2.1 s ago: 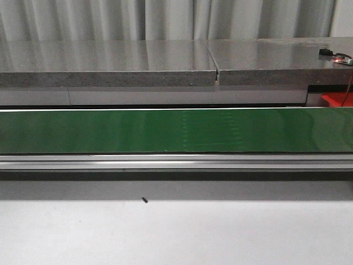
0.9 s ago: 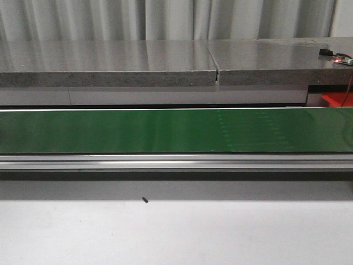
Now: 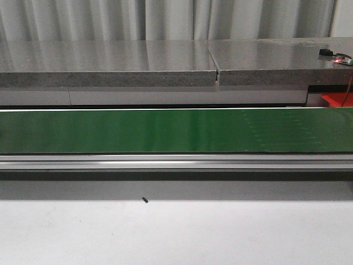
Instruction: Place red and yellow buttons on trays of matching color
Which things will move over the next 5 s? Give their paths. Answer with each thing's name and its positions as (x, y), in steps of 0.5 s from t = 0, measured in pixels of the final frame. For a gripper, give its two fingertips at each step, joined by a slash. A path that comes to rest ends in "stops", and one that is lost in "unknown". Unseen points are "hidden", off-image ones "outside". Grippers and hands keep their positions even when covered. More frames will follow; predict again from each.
yellow push button: hidden hidden hidden (15, 111) (32, 111) (50, 110) (68, 110) (82, 110) (98, 110) (115, 110) (132, 110)

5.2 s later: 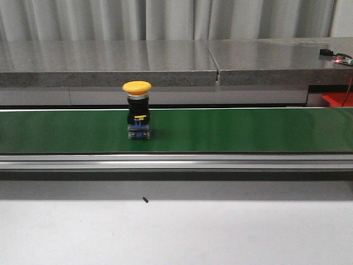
yellow push button: (138, 110) (156, 110) (174, 110) (193, 109) (211, 109) (227, 109) (243, 109) (261, 109) (278, 108) (290, 103) hidden
yellow push button: hidden hidden hidden hidden (4, 114) (13, 111) (26, 111) (43, 111) (59, 110) (75, 110) (92, 110)
robot's right gripper: outside outside outside outside outside outside (301, 45)/(336, 53) (261, 84)/(293, 86) (266, 101)/(290, 101) (291, 81)/(310, 82) outside

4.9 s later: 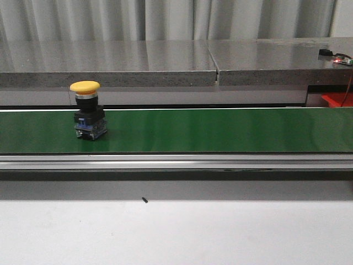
yellow push button: (89, 110) (105, 110) (121, 110) (138, 110) (155, 110) (171, 110) (188, 109) (204, 109) (220, 109) (263, 91) (345, 44)
robot's right gripper: outside outside outside outside outside (328, 41)/outside (238, 69)/(268, 69) (207, 96)/(236, 94) (209, 103)/(236, 97) (222, 108)/(241, 103) (337, 34)/outside

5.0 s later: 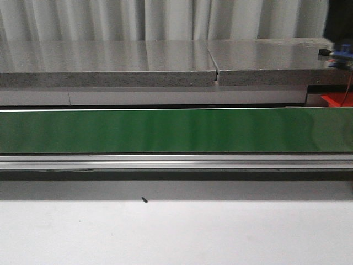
robot's right gripper: (337, 34)/outside outside outside outside outside outside outside outside outside outside outside

